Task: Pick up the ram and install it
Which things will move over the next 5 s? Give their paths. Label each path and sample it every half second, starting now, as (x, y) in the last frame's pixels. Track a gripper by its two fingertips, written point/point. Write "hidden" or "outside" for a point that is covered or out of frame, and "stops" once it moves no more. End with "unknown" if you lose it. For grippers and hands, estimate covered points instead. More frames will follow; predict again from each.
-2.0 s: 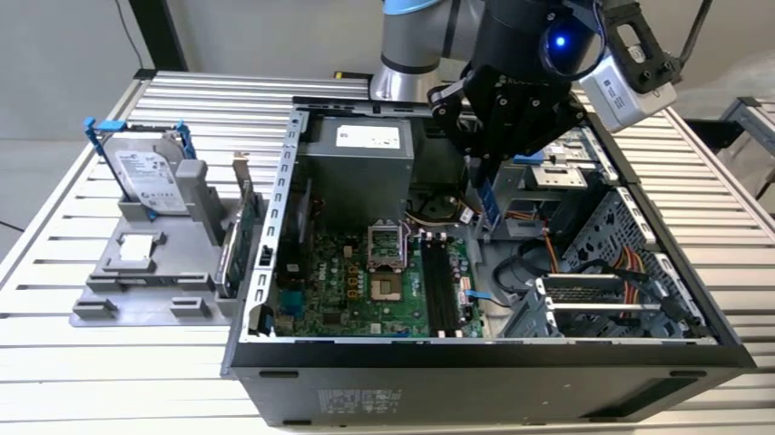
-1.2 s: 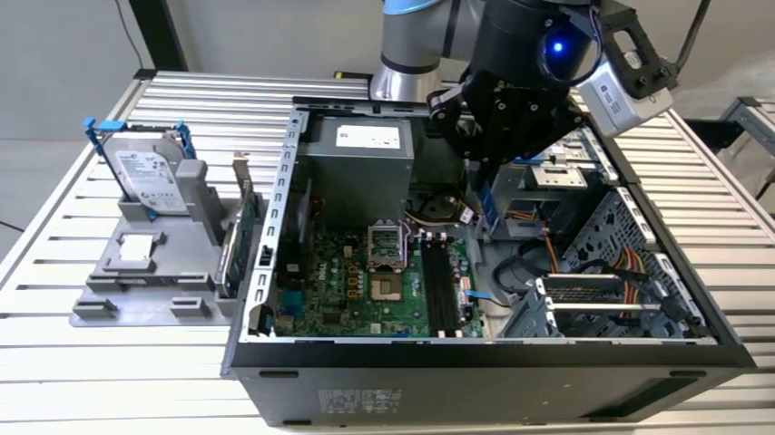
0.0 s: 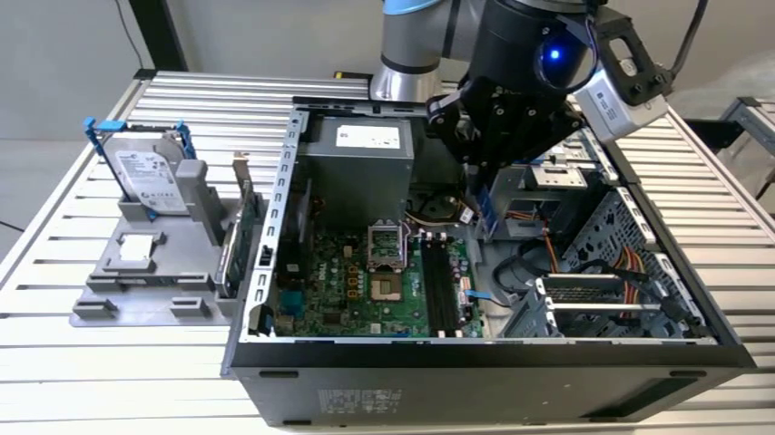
blue RAM stick: (484, 205) (484, 207) (483, 209) (483, 211) (482, 212) (482, 214) (481, 215) (480, 217) stops
gripper: (478, 187)/(478, 187) (477, 189)/(477, 189) (477, 190)/(477, 190) (476, 192)/(476, 192) (476, 193)/(476, 193) (475, 195)/(475, 195) (475, 196)/(475, 196) (474, 198)/(474, 198) stops

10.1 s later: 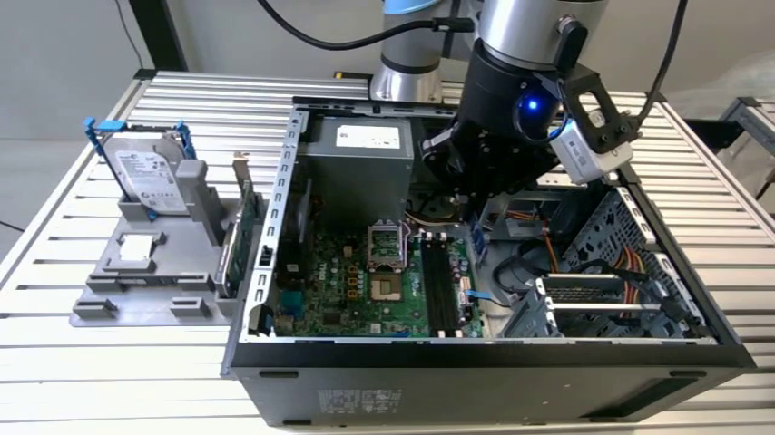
blue RAM stick: (476, 237) (476, 237) (475, 238) (475, 239) (475, 239) (474, 240) (474, 243) (473, 247) (473, 251) (472, 254) (472, 258)
gripper: (469, 214)/(469, 214) (469, 215)/(469, 215) (469, 215)/(469, 215) (468, 217)/(468, 217) (468, 217)/(468, 217) (468, 218)/(468, 218) (467, 220)/(467, 220) (466, 223)/(466, 223) (466, 227)/(466, 227) (466, 231)/(466, 231) (467, 234)/(467, 234)

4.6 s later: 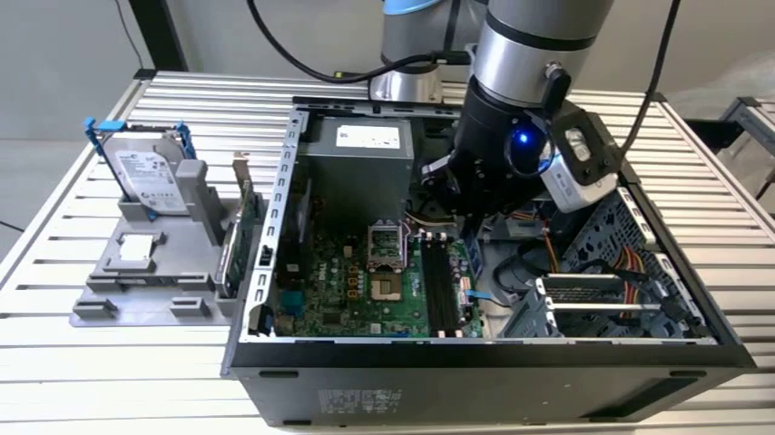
blue RAM stick: (472, 255) (472, 259) (472, 262) (472, 263) (472, 263) (472, 264) (472, 266) (470, 268) (469, 270) stops
gripper: (466, 231)/(466, 231) (467, 235)/(467, 235) (468, 238)/(468, 238) (468, 239)/(468, 239) (468, 239)/(468, 239) (467, 240)/(467, 240) (467, 241)/(467, 241) (466, 243)/(466, 243) (465, 245)/(465, 245) stops

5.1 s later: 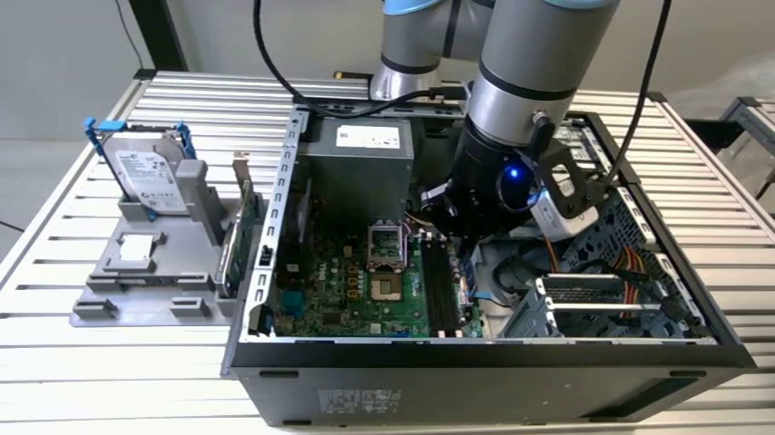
blue RAM stick: (466, 275) (466, 277) (465, 280) (465, 280) (464, 282) (463, 284) (461, 286) (461, 289) (460, 290) stops
gripper: (463, 250)/(463, 250) (462, 253)/(462, 253) (461, 256)/(461, 256) (461, 256)/(461, 256) (461, 256)/(461, 256) (460, 259)/(460, 259) (459, 261)/(459, 261) (458, 264)/(458, 264) (458, 265)/(458, 265) stops

